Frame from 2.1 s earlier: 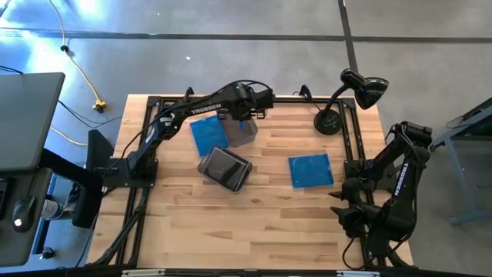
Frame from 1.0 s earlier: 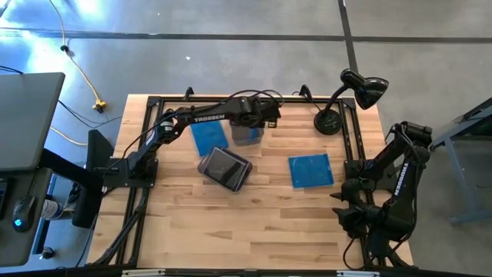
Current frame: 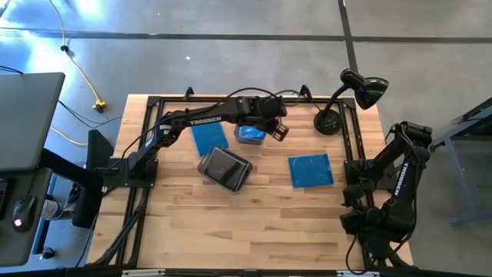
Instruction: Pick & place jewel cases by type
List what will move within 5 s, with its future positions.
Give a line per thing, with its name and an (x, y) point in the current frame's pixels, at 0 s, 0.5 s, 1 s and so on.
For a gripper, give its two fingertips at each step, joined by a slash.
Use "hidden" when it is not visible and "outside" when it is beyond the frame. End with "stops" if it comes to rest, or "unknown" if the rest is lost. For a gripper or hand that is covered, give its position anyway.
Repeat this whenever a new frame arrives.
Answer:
gray container with black jewel cases: (225, 169) (225, 169) (225, 169) (225, 169) (225, 169) (225, 169) (225, 169) (225, 169) (225, 169) (224, 171) (217, 186)
robot's left gripper: (271, 122)/(275, 125) (257, 134)/(260, 137) (244, 149)/(248, 153) (245, 145)/(249, 149) (245, 147)/(249, 150) (245, 147)/(249, 151) (244, 149)/(249, 152) (242, 142)/(245, 145) (224, 124)/(227, 127) (231, 134)/(234, 137) (219, 160)/(221, 164)
robot's right gripper: (346, 217)/(342, 204) (349, 220)/(344, 207) (348, 222)/(344, 209) (348, 226)/(343, 212) (347, 230)/(342, 216) (346, 233)/(341, 219) (346, 235)/(341, 221) (342, 235)/(334, 224) (342, 269)/(332, 253) outside/(331, 264) outside/(329, 264)

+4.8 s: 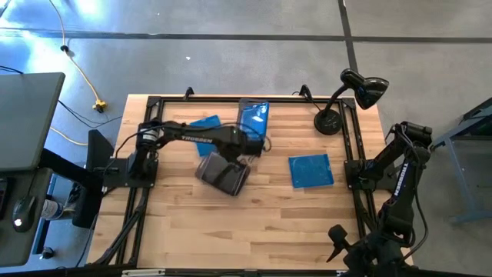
blue jewel case: (209, 135) (209, 135) (209, 135) (209, 135) (209, 135) (216, 137) (227, 145) (236, 157) (243, 166) (246, 172) (257, 181)
gray container with black jewel cases: (223, 173) (213, 194) stops
robot's left gripper: (227, 149)/(229, 152) (207, 165)/(209, 168) (195, 134)/(199, 136) (197, 133)/(201, 134) (193, 127)/(197, 128) (206, 135)/(209, 136) (220, 155)/(223, 157) (251, 164)/(253, 166) (246, 137)/(250, 140) (245, 146)/(248, 149) (237, 162)/(241, 164)
robot's right gripper: outside/(329, 264) outside/(327, 262) outside/(330, 264) (304, 215)/(305, 201) (287, 172)/(290, 160) (276, 178)/(276, 165) (276, 178)/(276, 165) (271, 191)/(270, 179) (254, 175)/(255, 163) (251, 170)/(254, 159) (267, 188)/(269, 177)

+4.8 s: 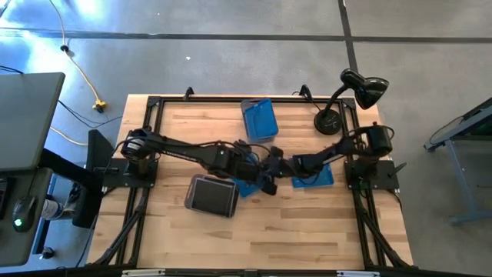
blue jewel case: (248, 175) (271, 190) (290, 203) (290, 203) (289, 203) (289, 203) (289, 203) (291, 206) (293, 207) stops
robot's left gripper: (239, 154)/(242, 157) (251, 176)/(254, 179) (270, 197)/(273, 200) (273, 191)/(276, 194) (276, 178)/(279, 181) (275, 182)/(277, 185) (276, 187)/(278, 190) (277, 187)/(279, 189) (284, 193)/(286, 195) (288, 193)/(290, 195) (282, 196)/(284, 198)
robot's right gripper: (260, 180)/(262, 169) (291, 199)/(293, 188) (298, 209)/(299, 197) (314, 225)/(309, 212) (314, 227)/(310, 213) (314, 228)/(309, 214) (312, 231)/(308, 218) (307, 225)/(304, 213) (305, 220)/(302, 209) stops

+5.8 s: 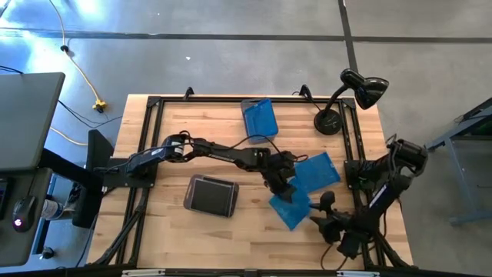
blue jewel case: (292, 204) (295, 191) (292, 170) (267, 114) (262, 108) (262, 116) (264, 118) (266, 119) (263, 119) stops
robot's left gripper: (290, 204)/(292, 205) (291, 198)/(292, 199) (298, 172)/(298, 172) (275, 112)/(275, 112) (252, 104)/(253, 104) (257, 111)/(261, 114) (259, 102)/(266, 107) (287, 124)/(293, 132) (295, 168)/(300, 175) (296, 153)/(301, 160) (277, 129)/(281, 137)
robot's right gripper: (309, 217)/(308, 206) (318, 222)/(316, 210) (322, 231)/(320, 219) (322, 230)/(320, 218) (320, 227)/(319, 215) (320, 228)/(319, 216) (319, 227)/(318, 215) (316, 216)/(316, 205) (324, 197)/(323, 187) (320, 181)/(321, 171) (318, 185)/(320, 174)

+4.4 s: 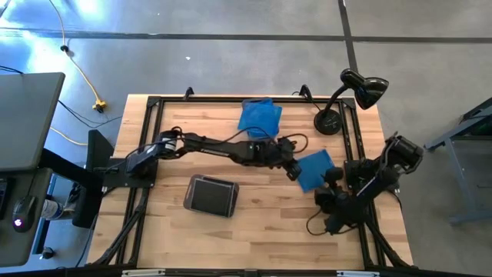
robot's left gripper: (294, 157)/(299, 163) (281, 130)/(286, 138) (252, 121)/(259, 126) (237, 108)/(244, 110) (240, 116)/(247, 117) (246, 115)/(252, 115) (254, 107)/(260, 108) (257, 114)/(262, 116) (263, 106)/(268, 109) (290, 121)/(293, 126) (294, 166)/(298, 173)
robot's right gripper: (320, 185)/(321, 175) (320, 182)/(321, 171) (312, 188)/(314, 178) (312, 190)/(313, 179) (312, 190)/(314, 179) (312, 190)/(314, 179) (312, 190)/(313, 179) (310, 191)/(312, 180) (308, 193)/(309, 182) (313, 191)/(314, 180) (324, 187)/(323, 177)

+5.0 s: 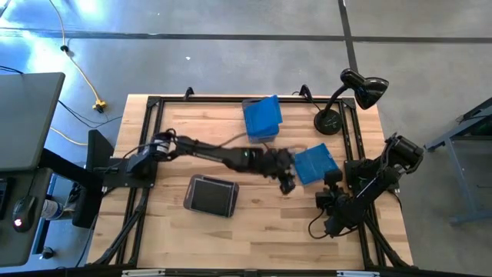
blue jewel case: (314, 164) (314, 164) (314, 164) (309, 169) (304, 179) (296, 200) (299, 201) (301, 202) stops
robot's left gripper: (294, 166)/(298, 173) (293, 191)/(296, 199) (294, 194)/(297, 202) (292, 194)/(296, 203) (289, 197)/(292, 205) (283, 191)/(287, 199) (287, 184)/(292, 189) (286, 196)/(291, 201) (290, 198)/(294, 203) stops
robot's right gripper: (324, 187)/(323, 177) (323, 175)/(325, 163) (302, 166)/(309, 157) (303, 169)/(310, 161) (298, 188)/(301, 178) (299, 219)/(296, 206) (313, 225)/(309, 213) (307, 218)/(305, 206) (308, 216)/(305, 205) stops

